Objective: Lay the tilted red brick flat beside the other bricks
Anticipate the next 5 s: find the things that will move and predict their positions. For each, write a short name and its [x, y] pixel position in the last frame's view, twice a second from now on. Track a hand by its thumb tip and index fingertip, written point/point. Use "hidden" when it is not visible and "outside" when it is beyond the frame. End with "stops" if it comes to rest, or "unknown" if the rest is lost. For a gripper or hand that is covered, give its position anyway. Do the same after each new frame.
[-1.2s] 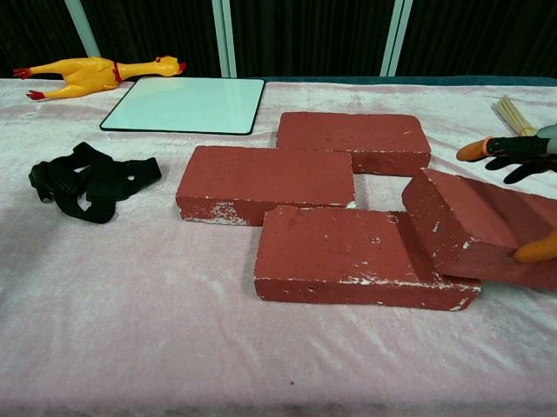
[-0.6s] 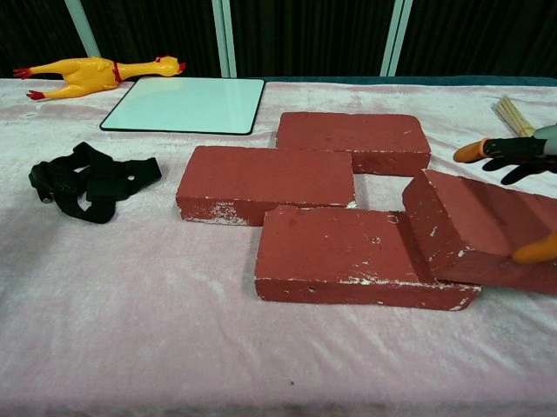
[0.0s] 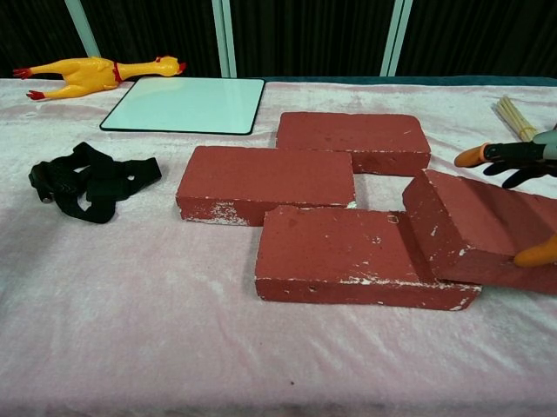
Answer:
red brick: [498, 233] [497, 231] [495, 224] [512, 186] [525, 156] [497, 156] [479, 161] [466, 168] [458, 171] [454, 173] [453, 175]
five-fingered robot hand: [515, 261]/[455, 162] [509, 262]/[453, 165] [501, 250]/[451, 161] [516, 212]/[467, 134] [517, 180]/[478, 112] [461, 174]/[441, 114] [436, 176]/[419, 118] [422, 184]/[404, 126] [415, 188]/[396, 130] [410, 190]/[393, 131] [407, 194]/[390, 134]

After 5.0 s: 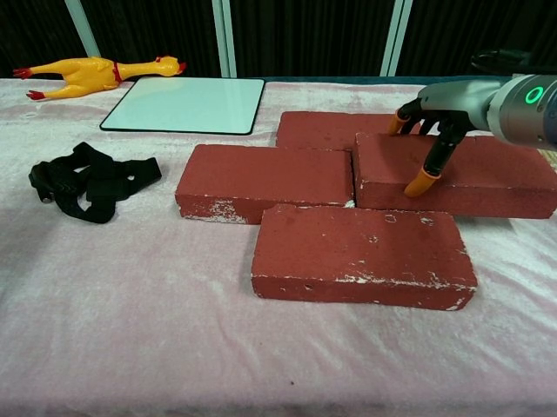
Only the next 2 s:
red brick: [453, 175] [450, 183] [446, 195] stops
five-fingered robot hand: [406, 194]/[390, 134] [404, 198]/[385, 128] [406, 188]/[387, 113] [419, 149]/[400, 66] outside

